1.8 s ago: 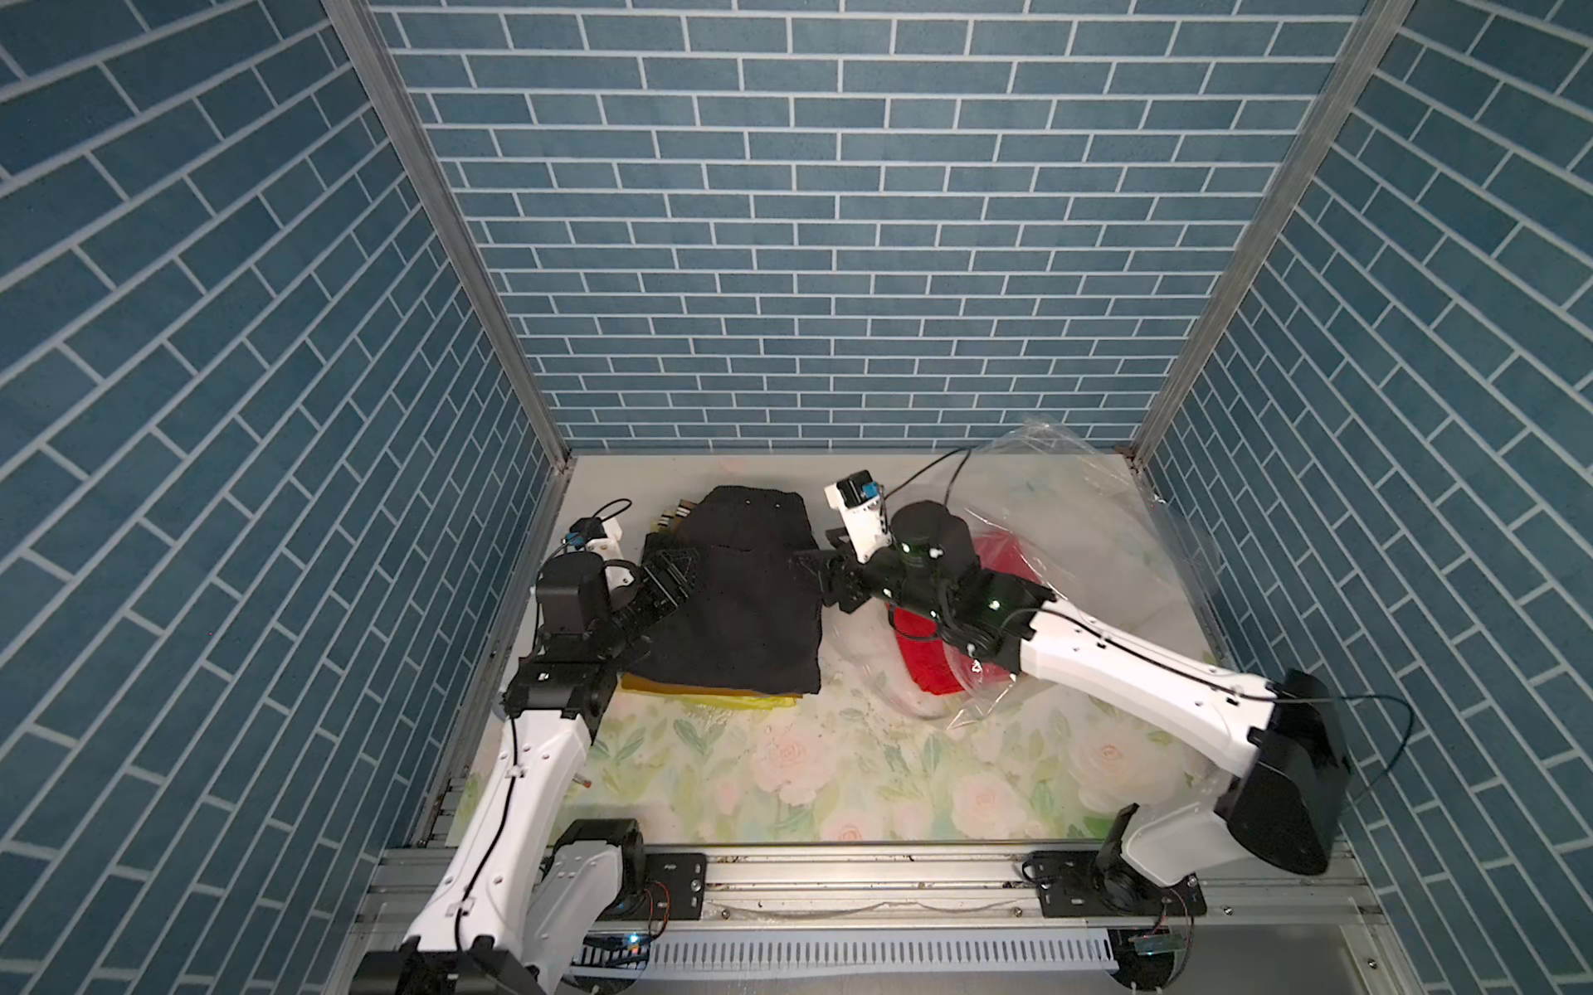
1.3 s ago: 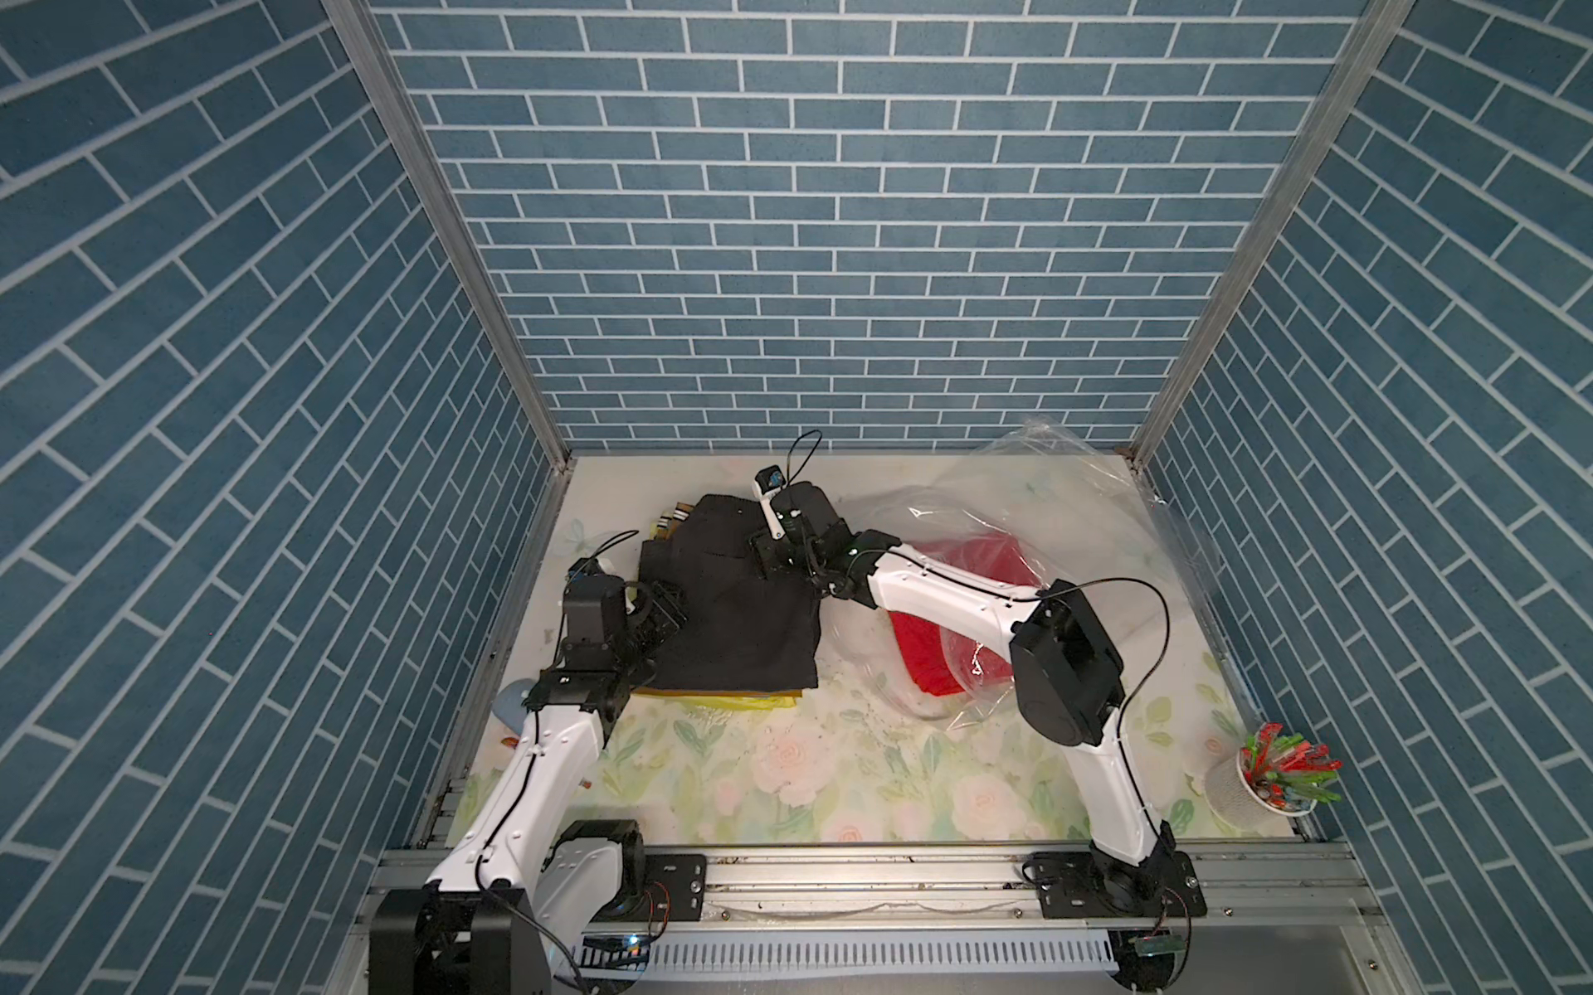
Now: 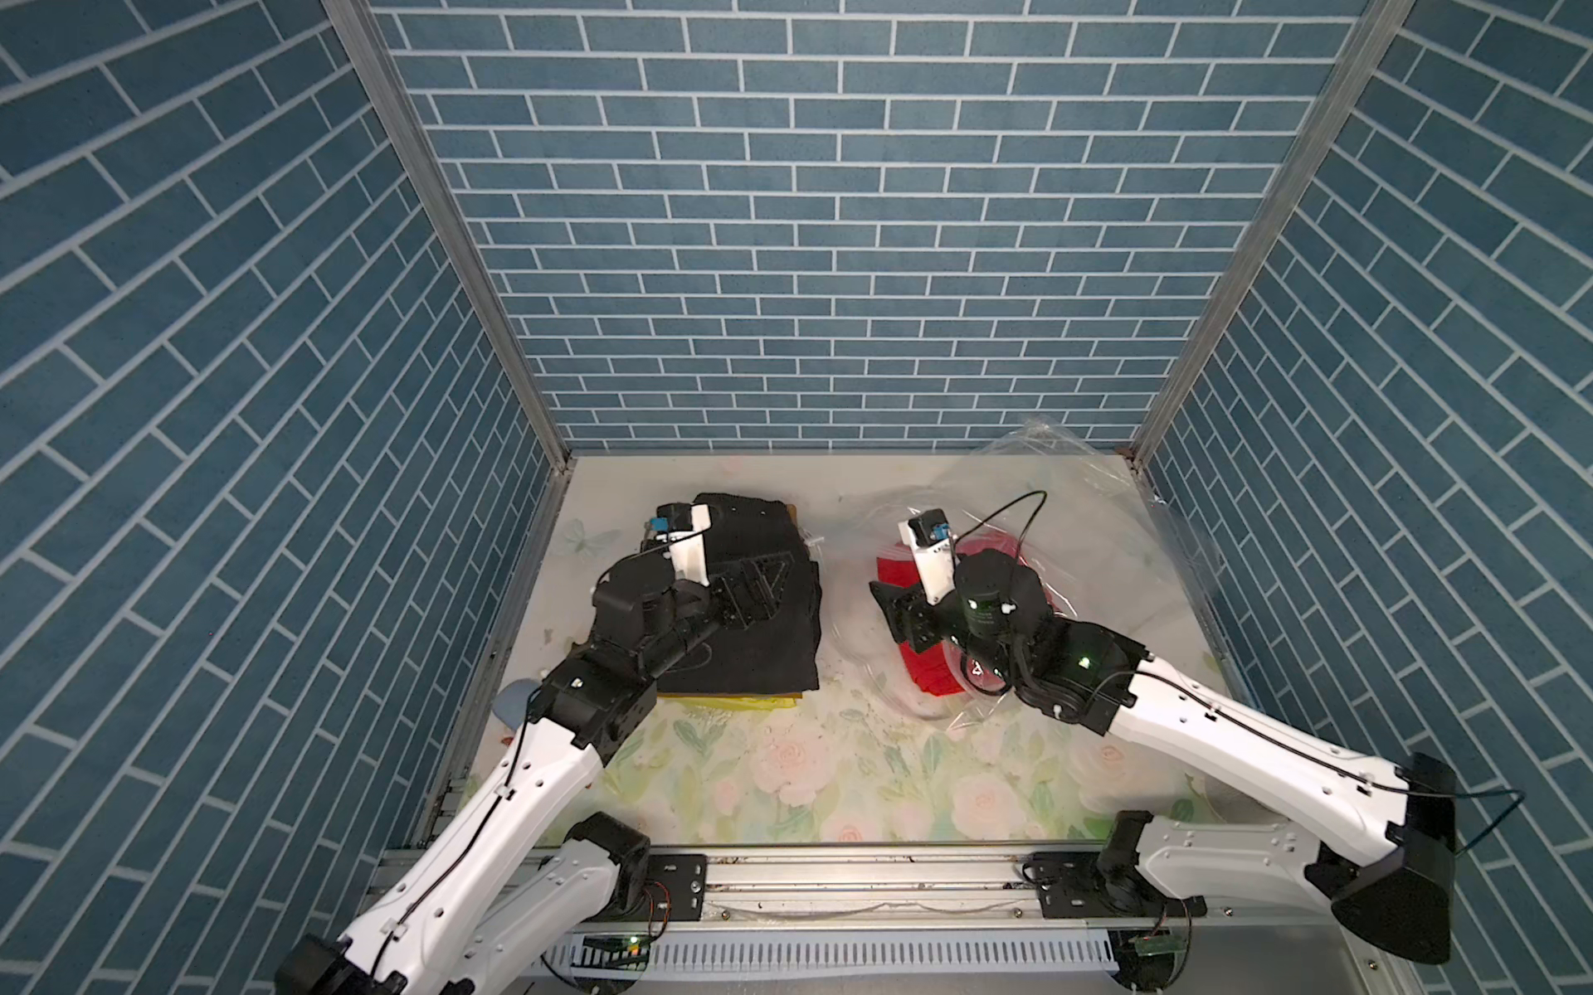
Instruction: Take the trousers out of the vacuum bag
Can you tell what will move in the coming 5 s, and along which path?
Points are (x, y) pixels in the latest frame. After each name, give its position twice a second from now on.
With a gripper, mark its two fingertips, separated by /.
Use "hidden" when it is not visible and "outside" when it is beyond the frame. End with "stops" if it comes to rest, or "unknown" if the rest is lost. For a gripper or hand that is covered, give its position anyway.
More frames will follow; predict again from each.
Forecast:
robot's left gripper: (742, 565)/(792, 559) (807, 635)/(861, 639) (825, 645)/(878, 653) (860, 635)/(910, 642) (873, 630)/(910, 630) (913, 647)/(942, 653) (899, 624)/(936, 626) (878, 571)/(919, 568) (860, 574)/(902, 570) (874, 575)/(909, 571) (896, 571)/(906, 569)
robot's right gripper: (873, 585)/(915, 563) (924, 647)/(967, 631) (930, 636)/(962, 628) (941, 618)/(942, 618) (939, 615)/(940, 615) (930, 625)/(931, 624) (934, 626)/(935, 626) stops

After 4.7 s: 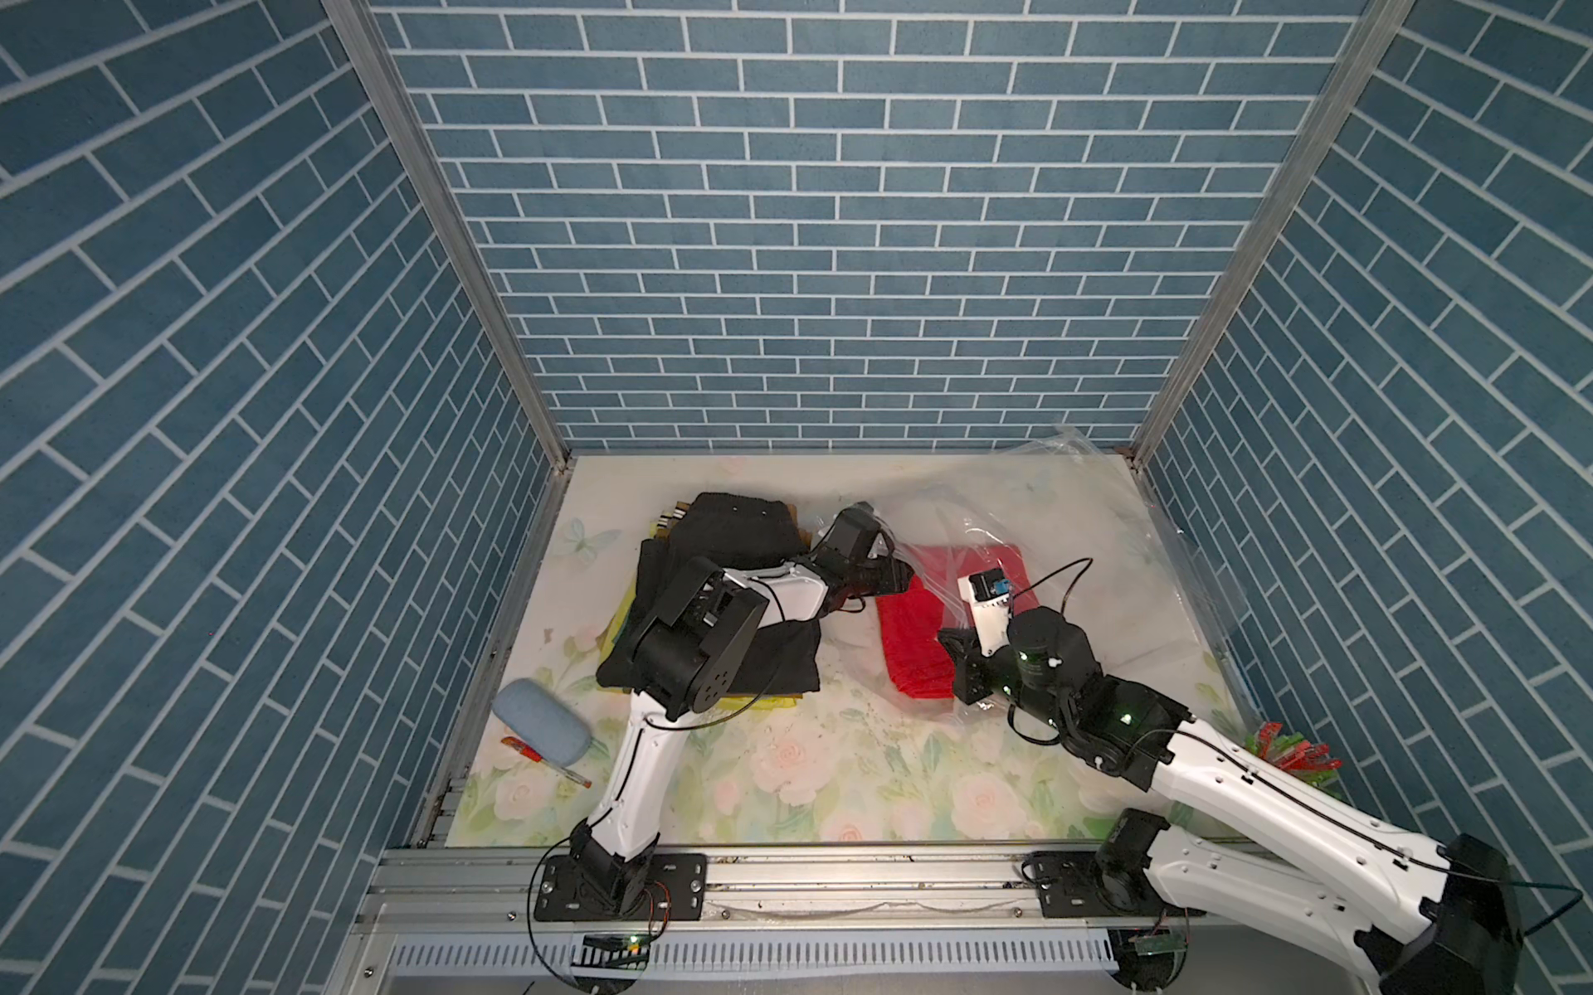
red folded trousers: (958, 622) (962, 622) (953, 637) (944, 645) (935, 653) (926, 662) (897, 653) (874, 639) (864, 629) stops
robot's left gripper: (883, 573)/(911, 569) (900, 570)/(906, 569) (892, 582)/(899, 581) (901, 603)/(909, 603) (890, 618)/(899, 619) (889, 591)/(899, 592) (882, 577)/(891, 578) (853, 560)/(862, 559) stops
robot's right gripper: (939, 636)/(939, 636) (939, 637)/(940, 637) (944, 635)/(944, 635) (940, 623)/(941, 623) (939, 621)/(940, 621) (942, 636)/(942, 636) (966, 631)/(967, 631) (981, 598)/(995, 596) (937, 612)/(967, 601) (869, 690)/(905, 663) (839, 701)/(881, 682)

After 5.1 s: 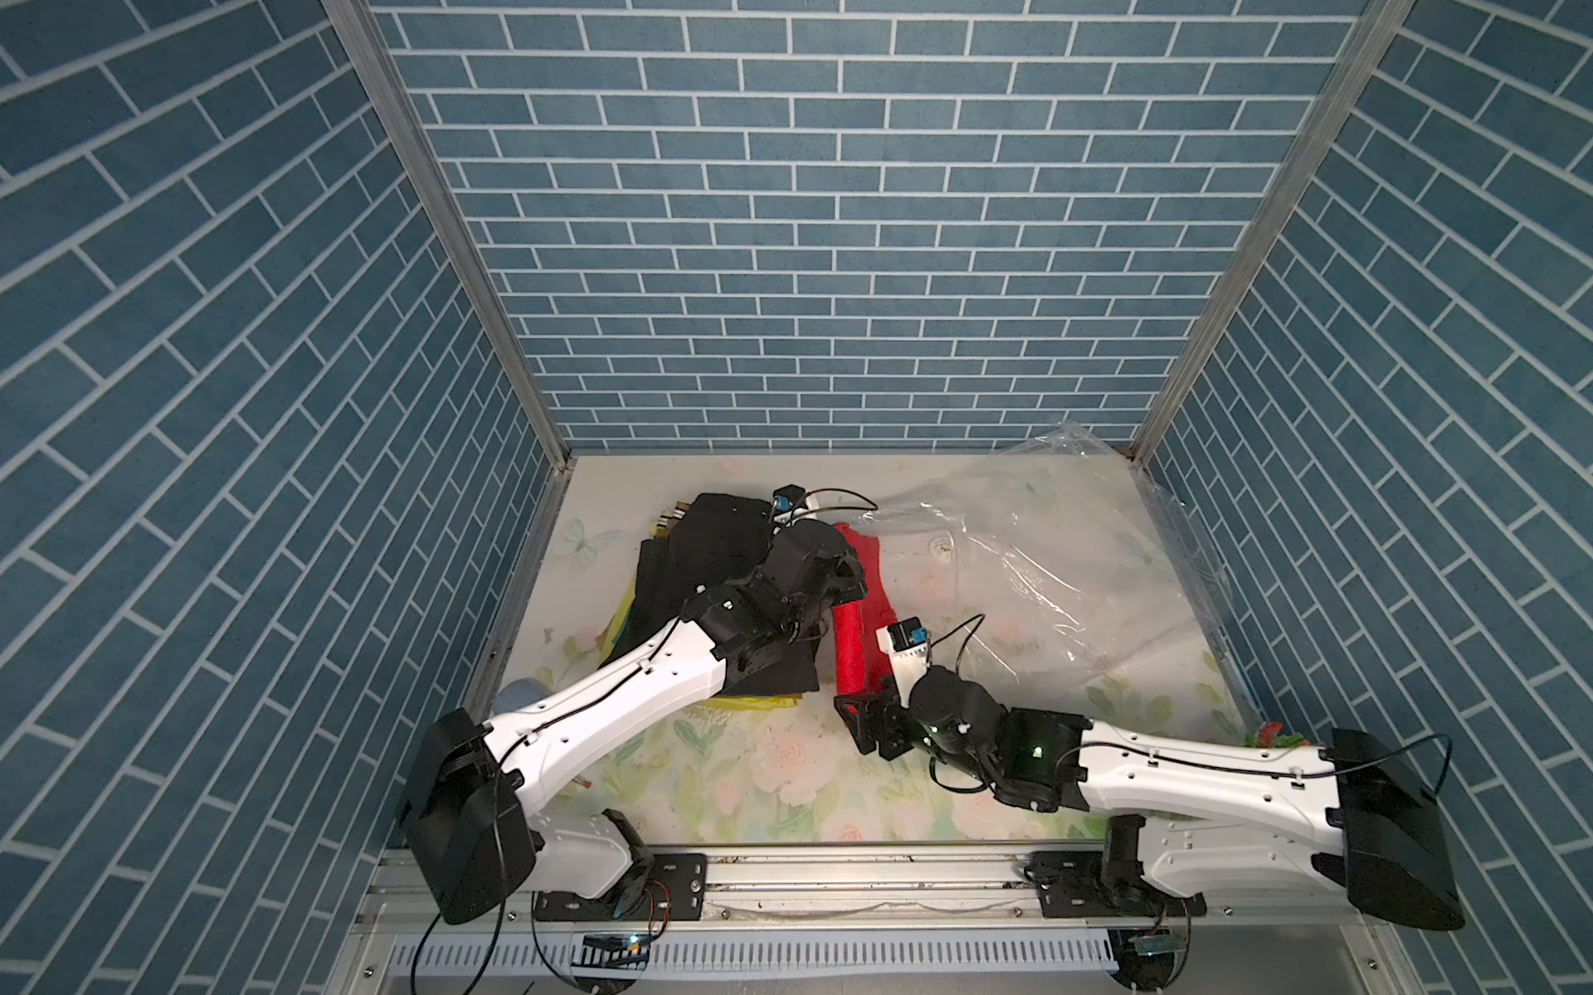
red folded trousers: (864, 629) (869, 627) (869, 624) (861, 562) (818, 491) (762, 452) (719, 476) (715, 517) (722, 555) (727, 587) (727, 602)
robot's left gripper: (847, 555)/(855, 552) (848, 556)/(857, 553) (850, 544)/(858, 541) (838, 480)/(845, 476) (787, 421)/(794, 416) (720, 392)/(727, 387) (659, 428)/(665, 423) (657, 506)/(663, 502) (657, 582)/(663, 577) (643, 643)/(673, 616) (662, 613)/(713, 602)
robot's right gripper: (836, 703)/(879, 685) (857, 696)/(876, 690) (881, 684)/(888, 679) (880, 623)/(887, 616) (878, 531)/(886, 524) (835, 466)/(842, 459) (782, 457)/(789, 451) (780, 513)/(785, 505) (774, 592)/(780, 585) (786, 663)/(805, 634) (790, 655)/(822, 606)

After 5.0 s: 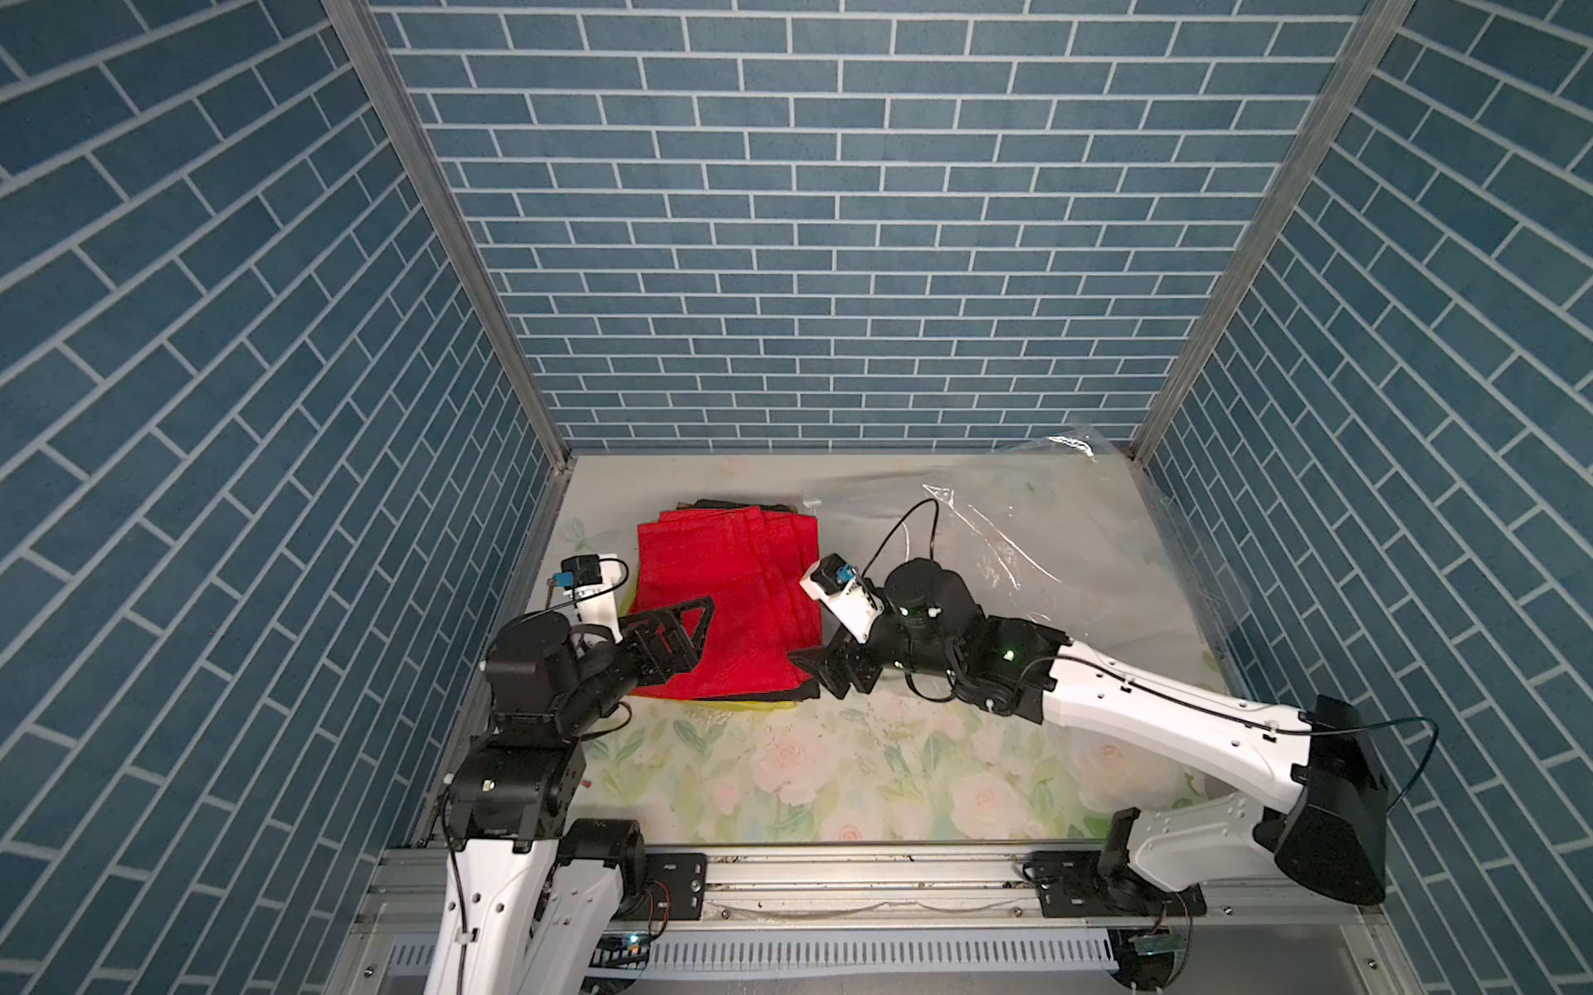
robot's left gripper: (663, 613)/(713, 602) (691, 614)/(732, 615) (695, 616)/(730, 600) (687, 611)/(724, 595) (652, 600)/(699, 575) (664, 572)/(712, 543) (703, 557)/(759, 539) (703, 549)/(760, 533) (692, 540)/(753, 523) (752, 679)/(818, 664) (731, 722)/(794, 705)
robot's right gripper: (790, 654)/(822, 606) (739, 599)/(778, 560) (741, 608)/(779, 568) (683, 552)/(724, 515) (718, 548)/(755, 518) (815, 576)/(829, 546) (861, 602)/(872, 574) (899, 629)/(921, 589) (942, 624)/(989, 597) (957, 636)/(1007, 613) (965, 643)/(1016, 620)

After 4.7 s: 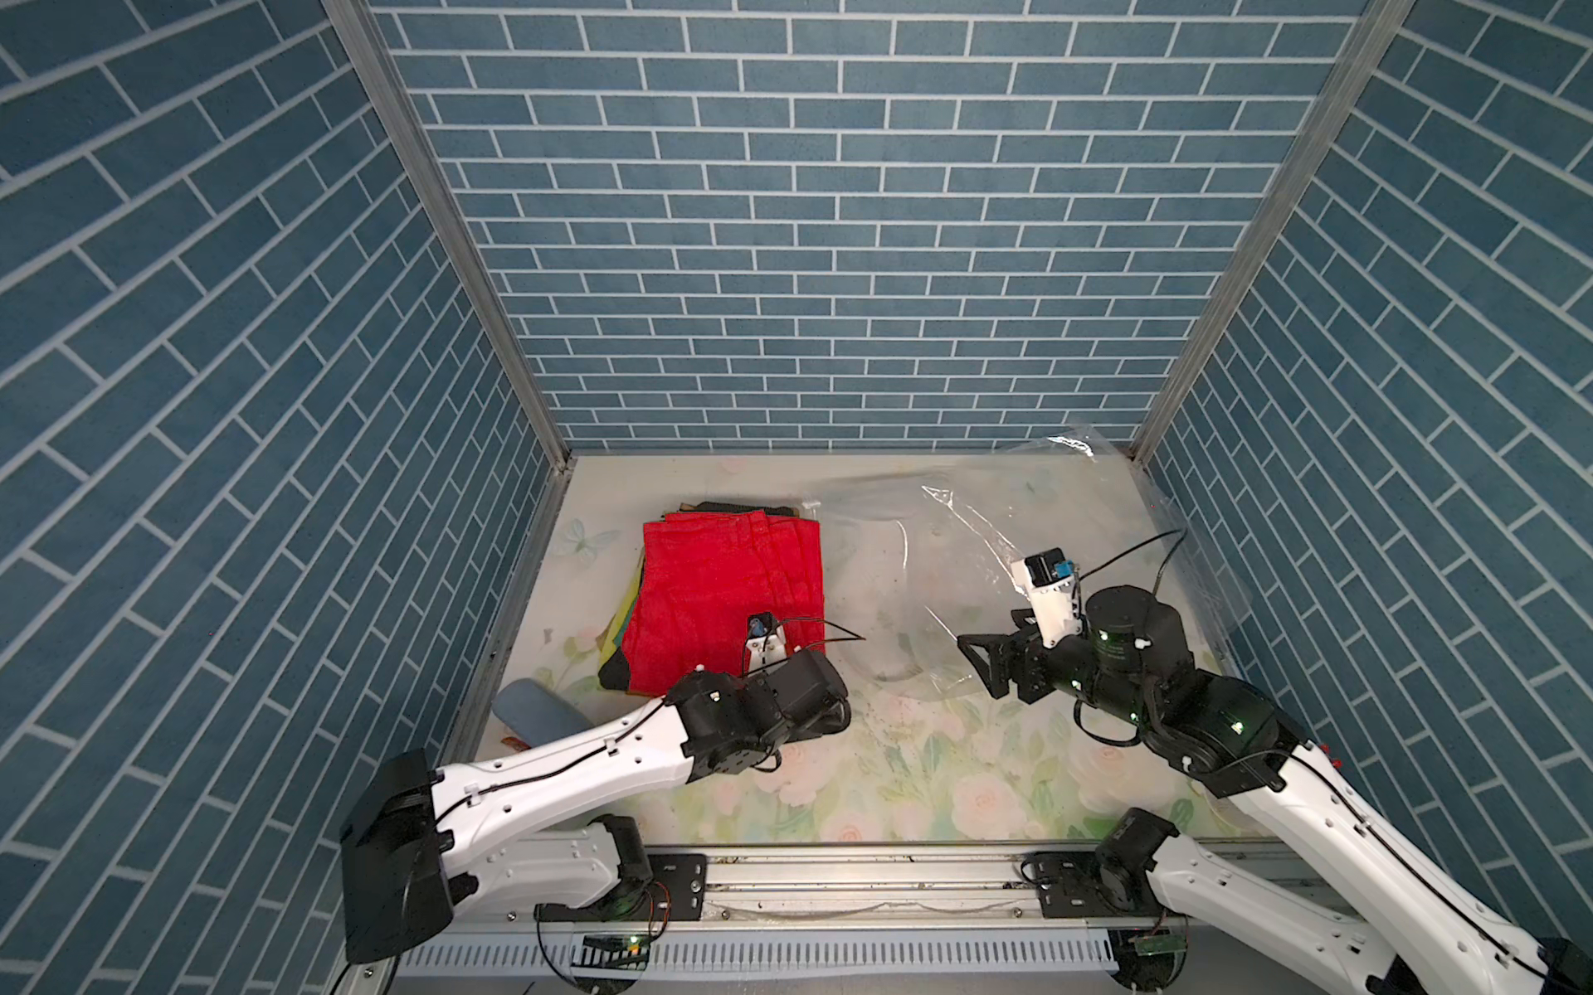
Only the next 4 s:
red folded trousers: (727, 604) (717, 589) (705, 564) (694, 538) stops
black folded trousers: (719, 602) (710, 591) (698, 570) (689, 545) stops
yellow folded garment: (709, 614) (700, 602) (689, 583) (682, 564) stops
robot's left gripper: (762, 708)/(830, 695) (721, 712)/(781, 693) (701, 665)/(758, 647) (687, 607)/(746, 588) (681, 620)/(741, 605) (674, 640)/(734, 625) (635, 620)/(701, 604) (598, 608)/(663, 591) (602, 594)/(668, 583)
robot's right gripper: (961, 639)/(1011, 617) (964, 645)/(1015, 623) (958, 648)/(1010, 628) (967, 614)/(1027, 600) (1013, 583)/(1079, 584) (1059, 580)/(1126, 592) stops

